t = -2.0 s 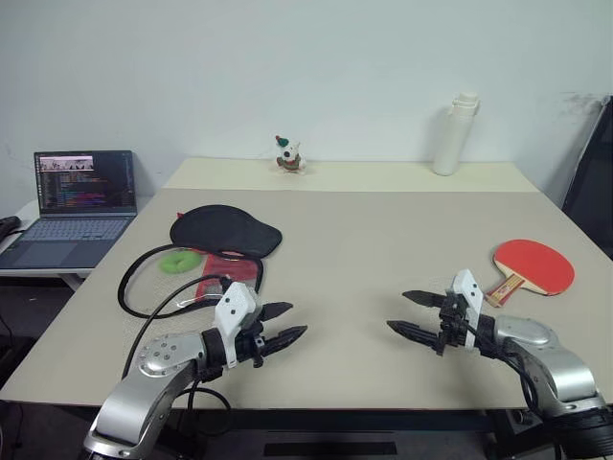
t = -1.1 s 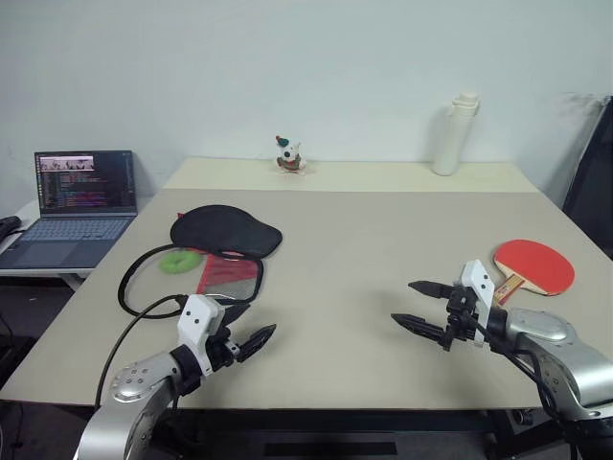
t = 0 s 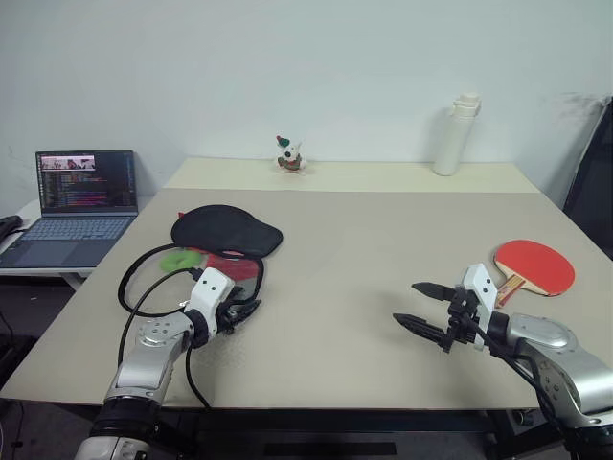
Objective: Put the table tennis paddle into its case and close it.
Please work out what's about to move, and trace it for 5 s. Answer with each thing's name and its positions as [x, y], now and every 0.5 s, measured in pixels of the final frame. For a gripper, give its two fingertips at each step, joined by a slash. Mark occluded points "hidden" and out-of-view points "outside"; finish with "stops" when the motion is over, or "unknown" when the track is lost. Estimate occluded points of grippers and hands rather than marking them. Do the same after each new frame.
red table tennis paddle: [532, 270] [532, 270] [532, 270] [532, 270] [519, 265] stops
red and black paddle case: [203, 259] [235, 263] [275, 268] [312, 273] [306, 272] [305, 272] [301, 272] [285, 273] [294, 254] [328, 241] [340, 245]
green ring zipper pull: [180, 262] [204, 259] [234, 256] [262, 253] [255, 255] [254, 255] [251, 255] [248, 255] [259, 249] [294, 232] [304, 228]
left gripper: [243, 287]/[261, 301] [269, 302]/[277, 309] [297, 317]/[301, 323] [321, 330]/[323, 336] [303, 306]/[304, 337] [274, 286]/[289, 313] [266, 279]/[284, 303] [265, 280]/[282, 304] [271, 277]/[288, 303] [279, 273]/[294, 299] [284, 277]/[298, 304]
right gripper: [411, 286]/[393, 314] [417, 287]/[397, 316] [424, 289]/[402, 317] [431, 290]/[406, 319] [421, 259]/[397, 282] [393, 251]/[373, 266] [367, 256]/[351, 270] [347, 259]/[341, 266] [363, 241]/[360, 246] [389, 239]/[385, 246] [396, 250]/[392, 256]

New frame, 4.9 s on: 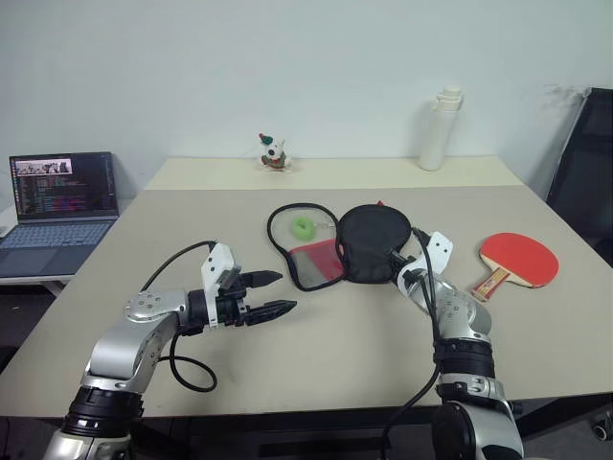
red table tennis paddle: [516, 264] [516, 264] [516, 264] [516, 264] [511, 260] [503, 256] [485, 263] [466, 269] [464, 265] stops
left gripper: [284, 276]/[298, 303] [284, 279]/[297, 307] [287, 280]/[300, 308] [301, 273]/[310, 304] [306, 271]/[315, 303] [309, 271]/[317, 305] [311, 273]/[318, 305] [313, 274]/[320, 306] [314, 274]/[321, 306] [311, 276]/[317, 309] [309, 271]/[313, 306]
right gripper: [394, 250]/[390, 256] [403, 249]/[399, 256] [439, 227]/[416, 246] [496, 267]/[449, 269] [504, 276]/[471, 277] [499, 275]/[488, 278] [494, 289]/[481, 295] [488, 303]/[474, 311] [492, 289]/[467, 300] [488, 278]/[454, 294] [487, 282]/[461, 289]

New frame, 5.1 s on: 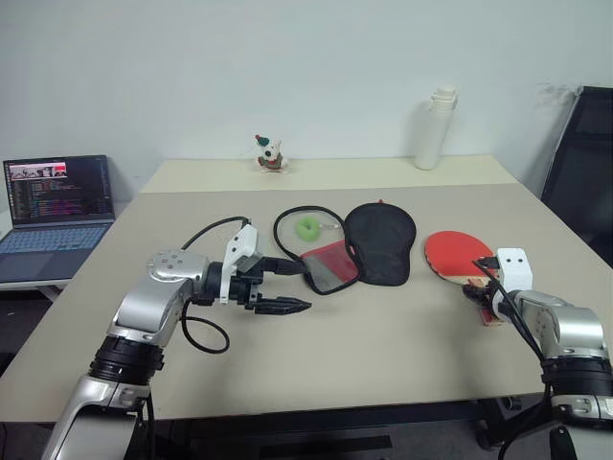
red table tennis paddle: [463, 264] [474, 230] [404, 226] [376, 227] [376, 231] stops
red and black paddle case: [345, 246] [342, 246] [342, 246] [342, 246] [342, 246] [345, 246] [349, 246] [349, 246] [357, 238] [378, 240] [381, 240]
left gripper: [308, 269]/[312, 305] [298, 280]/[303, 313] [297, 281]/[303, 314] [296, 281]/[303, 315] [294, 282]/[301, 314] [263, 277]/[275, 298] [274, 266]/[276, 269] [295, 265]/[297, 268] [331, 242]/[333, 246] [383, 228]/[384, 232] [370, 229]/[372, 232]
right gripper: [488, 284]/[464, 287] [491, 253]/[476, 257] [420, 250]/[406, 253] [389, 249]/[374, 251] [391, 247]/[369, 247] [380, 246]/[351, 257] [387, 246]/[362, 267] [397, 242]/[373, 260] [408, 244]/[381, 261] [431, 249]/[401, 264] [425, 248]/[400, 261]

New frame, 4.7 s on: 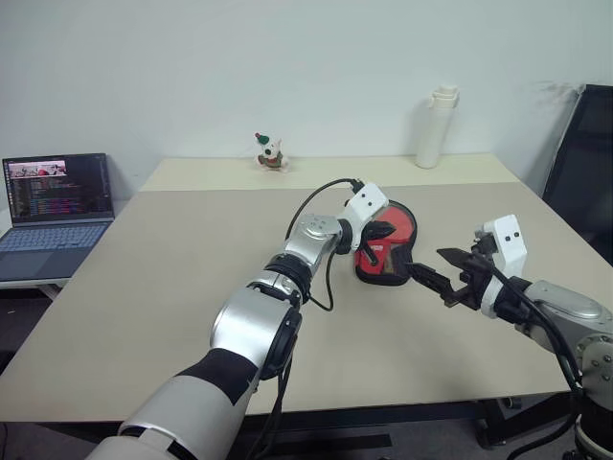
red table tennis paddle: [382, 232] [381, 232] [379, 232] [374, 232] [364, 235] [343, 256] [327, 286] [327, 300] [327, 308] stops
red and black paddle case: [382, 241] [381, 240] [379, 240] [374, 239] [366, 241] [345, 263] [328, 297] [328, 313] [328, 322] stops
green ring zipper pull: hidden hidden [307, 227] [305, 228] [301, 228] [292, 235] [282, 250] [279, 260] [278, 266] stops
left gripper: [395, 227]/[397, 230] [354, 231]/[356, 234] [314, 234]/[316, 237] [296, 238]/[298, 241] [287, 254]/[289, 257] [274, 289]/[276, 292] [271, 314]/[272, 317] [273, 323]/[274, 325] [274, 328]/[275, 331] [272, 320]/[273, 323] [269, 292]/[272, 298]
right gripper: [436, 250]/[404, 264] [419, 247]/[397, 259] [402, 244]/[391, 253] [388, 247]/[383, 254] [376, 253]/[373, 259] [357, 276]/[353, 282] [345, 311]/[342, 317] [345, 329]/[343, 335] [349, 341]/[346, 347] [361, 324]/[348, 338] [360, 277]/[333, 300]

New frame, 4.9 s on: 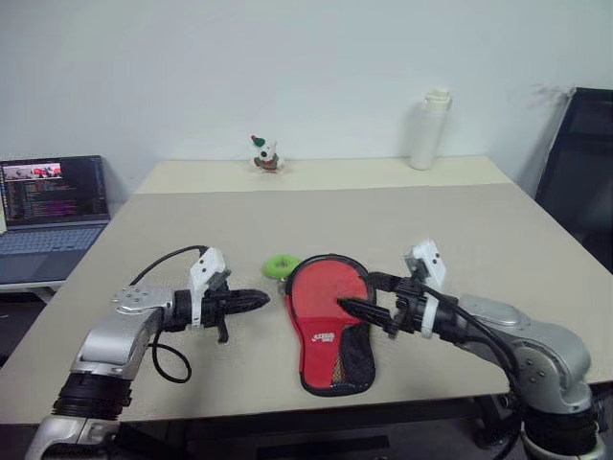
red table tennis paddle: [330, 308] [332, 308] [333, 308] [334, 308] [334, 308] [335, 308] [338, 309] [341, 310] stops
red and black paddle case: [331, 323] [333, 323] [335, 323] [335, 323] [335, 323] [335, 323] [338, 324] stops
green ring zipper pull: [281, 266] [282, 266] [283, 266] [284, 263] [287, 259] [291, 256] hidden hidden hidden hidden hidden
left gripper: [268, 296]/[270, 300] [271, 273]/[281, 290] [274, 250]/[292, 279] [280, 249]/[293, 271] [286, 251]/[296, 266] [293, 253]/[298, 261] [318, 251]/[322, 259] [346, 251]/[349, 258] [374, 250]/[376, 257] [394, 258]/[395, 264] [404, 257]/[406, 267]
right gripper: [362, 277]/[336, 301] [349, 275]/[323, 297] [337, 273]/[309, 293] [336, 281]/[310, 299] [338, 296]/[313, 311] [339, 311]/[317, 323] [339, 314]/[317, 325] [338, 317]/[316, 328] [338, 320]/[316, 332] stops

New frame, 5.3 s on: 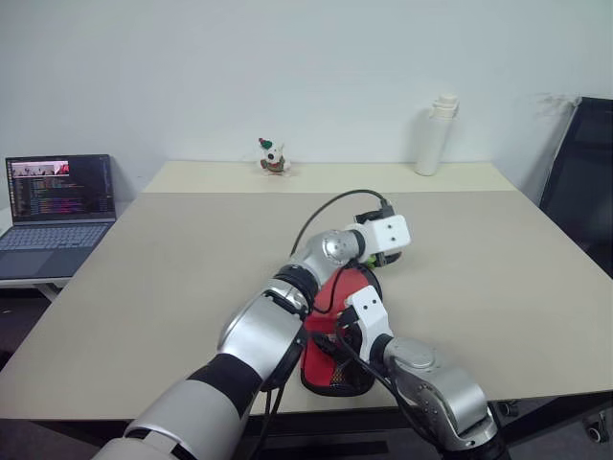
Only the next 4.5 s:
green ring zipper pull: [374, 255] [372, 254] [368, 254] [367, 254] [370, 258] [390, 275] [410, 293] [412, 334] [404, 381] [395, 428]
left gripper: [392, 236]/[401, 254] [324, 235]/[338, 265] [330, 260]/[342, 293] [334, 269]/[347, 301] [332, 270]/[345, 302] [337, 271]/[349, 304] [342, 273]/[354, 305] [346, 273]/[358, 307] stops
right gripper: [336, 320]/[311, 334] [342, 310]/[315, 331] [392, 254]/[366, 264] [393, 245]/[369, 249] [381, 256]/[368, 261] [399, 274]/[391, 279] [417, 293]/[413, 298] [418, 332]/[414, 340] [409, 374]/[403, 389] [398, 395]/[390, 421]

